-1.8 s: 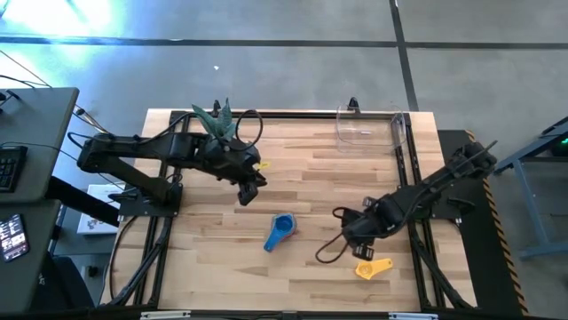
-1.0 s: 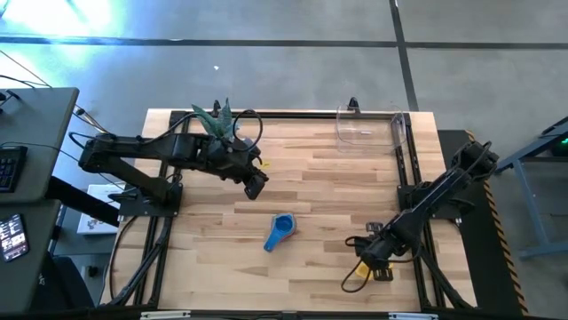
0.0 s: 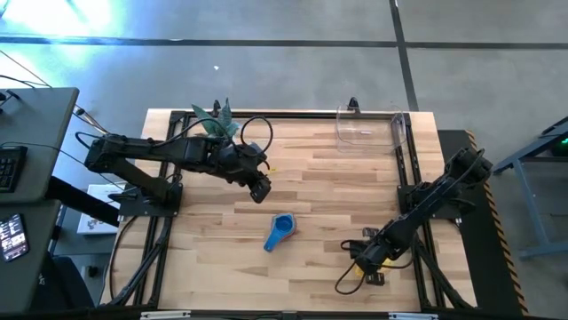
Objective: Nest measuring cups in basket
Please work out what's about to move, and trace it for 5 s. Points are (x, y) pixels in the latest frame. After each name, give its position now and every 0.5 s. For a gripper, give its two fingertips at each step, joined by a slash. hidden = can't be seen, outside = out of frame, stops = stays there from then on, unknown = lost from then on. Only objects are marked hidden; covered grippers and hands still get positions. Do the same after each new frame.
yellow measuring cup: (373, 267) (358, 264) (343, 260) (343, 240) (351, 221) (351, 208) (352, 196) (353, 193) (353, 192) (353, 194) (340, 212)
blue-topped stack of measuring cups: (281, 229) (281, 229) (281, 229) (281, 229) (281, 229) (281, 229) (281, 230) (282, 231) (288, 233) (293, 231) (294, 231)
robot's left gripper: (269, 180)/(270, 182) (256, 195)/(257, 197) (249, 213)/(250, 216) (250, 222)/(250, 226) (256, 225)/(256, 228) (259, 227)/(260, 230) (262, 226)/(263, 229) (263, 231)/(264, 233) (276, 237)/(277, 239) (282, 239)/(283, 242) (273, 217)/(274, 220)
robot's right gripper: (363, 264)/(363, 264) (360, 265)/(360, 265) (337, 253)/(337, 253) (338, 231)/(338, 231) (347, 210)/(347, 210) (344, 199)/(344, 199) (347, 185)/(347, 185) (348, 183)/(348, 183) (348, 183)/(348, 183) (347, 183)/(347, 183) (339, 196)/(339, 196)

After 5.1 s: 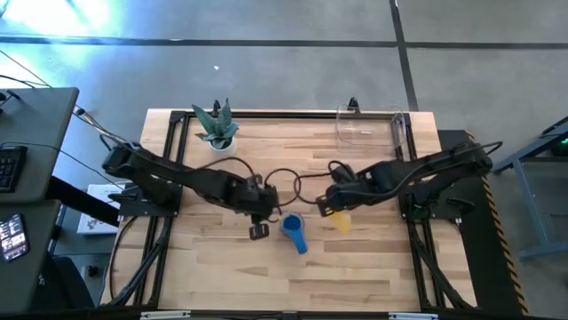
yellow measuring cup: (336, 216) (304, 230) (296, 235) stops
robot's left gripper: (271, 211)/(272, 215) (254, 188)/(255, 192) (245, 182)/(246, 186) (245, 182)/(246, 186) (245, 182)/(246, 186) (242, 183)/(243, 187) (229, 200)/(229, 204) (222, 202)/(221, 205) (214, 195)/(214, 198) (217, 195)/(217, 198) (220, 192)/(220, 195)
robot's right gripper: (333, 201)/(333, 201) (305, 217)/(305, 217) (296, 225)/(296, 225) (297, 224)/(297, 224) (296, 223)/(299, 223) (301, 223)/(305, 223) (305, 215)/(309, 214) (305, 212)/(309, 212) (301, 213)/(305, 212) (297, 213)/(301, 212) (281, 200)/(284, 198)

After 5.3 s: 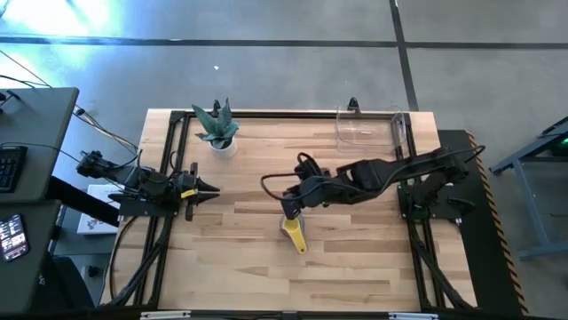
robot's right gripper: (283, 193)/(287, 191) (297, 213)/(301, 211) (298, 228)/(302, 225) (293, 236)/(305, 228) (289, 242)/(307, 231) (290, 244)/(308, 234) (292, 243)/(306, 236) (295, 241)/(302, 238) (295, 242)/(302, 239) (294, 240)/(301, 237) (293, 237)/(300, 234)

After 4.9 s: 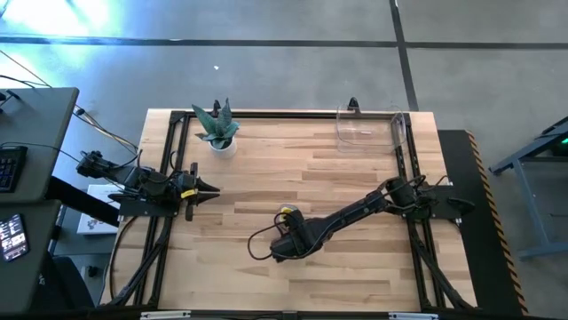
yellow measuring cup: (293, 224) (292, 221) (292, 217) (296, 197) (310, 165) (343, 140) (353, 132) (364, 124) (363, 126) stops
blue-topped stack of measuring cups: (293, 222) (292, 220) (291, 215) (296, 196) (311, 163) (341, 139) (351, 132) (361, 125) (359, 129) stops
robot's right gripper: (293, 237)/(300, 234) (292, 235)/(299, 232) (291, 230)/(297, 227) (294, 211)/(301, 209) (309, 181)/(317, 178) (336, 156)/(343, 155) (363, 138)/(369, 136) (365, 136)/(370, 133) (361, 142)/(366, 138) (361, 142)/(369, 137) (359, 135)/(366, 131)

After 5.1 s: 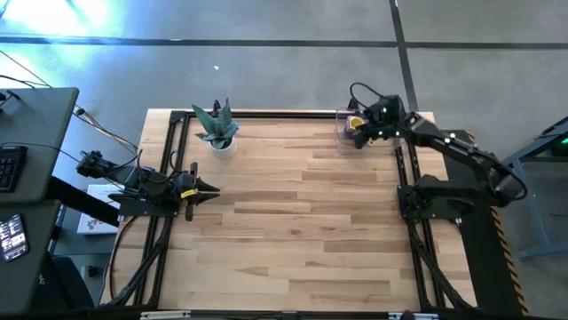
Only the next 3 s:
robot's right gripper: (350, 134)/(357, 130) (334, 145)/(338, 139) (349, 157)/(353, 151) (353, 169)/(356, 161) stops

